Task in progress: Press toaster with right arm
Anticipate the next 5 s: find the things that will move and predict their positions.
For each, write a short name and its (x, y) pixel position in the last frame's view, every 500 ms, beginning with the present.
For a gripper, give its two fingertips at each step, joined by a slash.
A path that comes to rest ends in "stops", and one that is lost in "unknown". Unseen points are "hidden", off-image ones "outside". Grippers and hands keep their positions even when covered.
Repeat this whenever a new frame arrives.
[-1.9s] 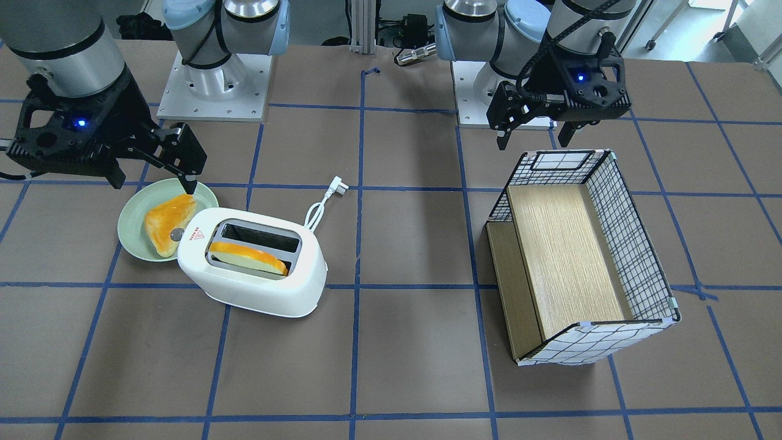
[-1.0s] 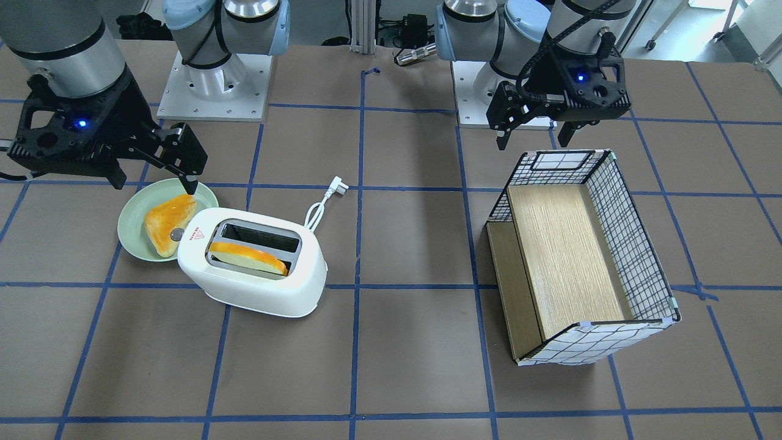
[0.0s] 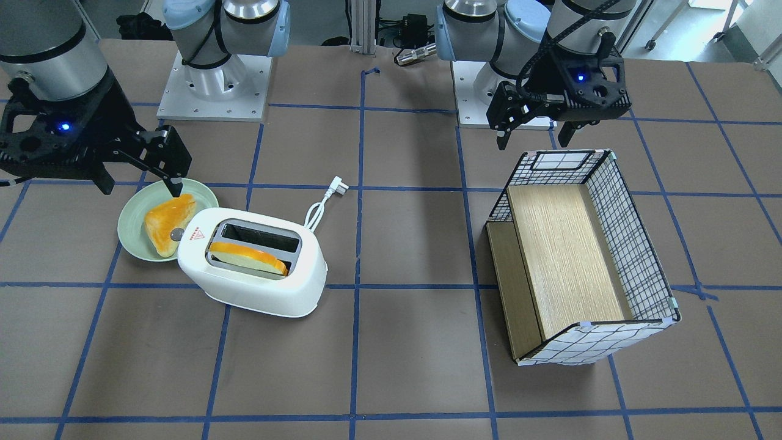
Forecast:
robot's right gripper: (175, 191)/(110, 189) (139, 198)/(109, 199) (125, 209)/(125, 209) (153, 210)/(152, 210) (154, 216)/(153, 216) (165, 225)/(165, 225) (175, 233)/(174, 233) (176, 236)/(176, 236) (178, 234)/(177, 234) stops

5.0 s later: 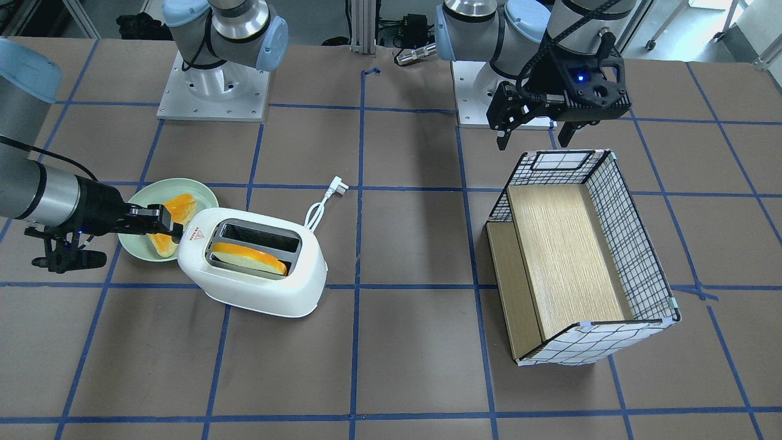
robot's right gripper: (182, 231)/(181, 231) (180, 233)/(179, 233) (183, 236)/(182, 236) (186, 241)/(185, 241) (188, 244)/(188, 244) (187, 245)/(187, 245) (164, 237)/(164, 237) (103, 213)/(99, 212) (81, 200)/(30, 189) (152, 203)/(91, 188) (201, 201)/(137, 194)

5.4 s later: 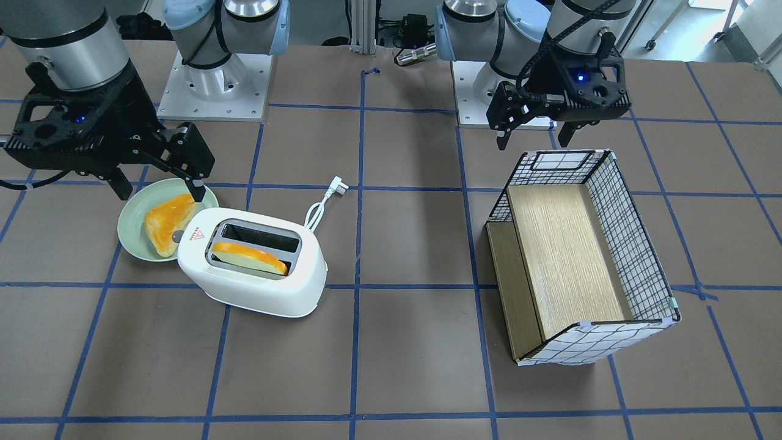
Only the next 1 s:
robot's right gripper: (199, 196)/(131, 195) (197, 182)/(131, 181) (197, 170)/(133, 167)

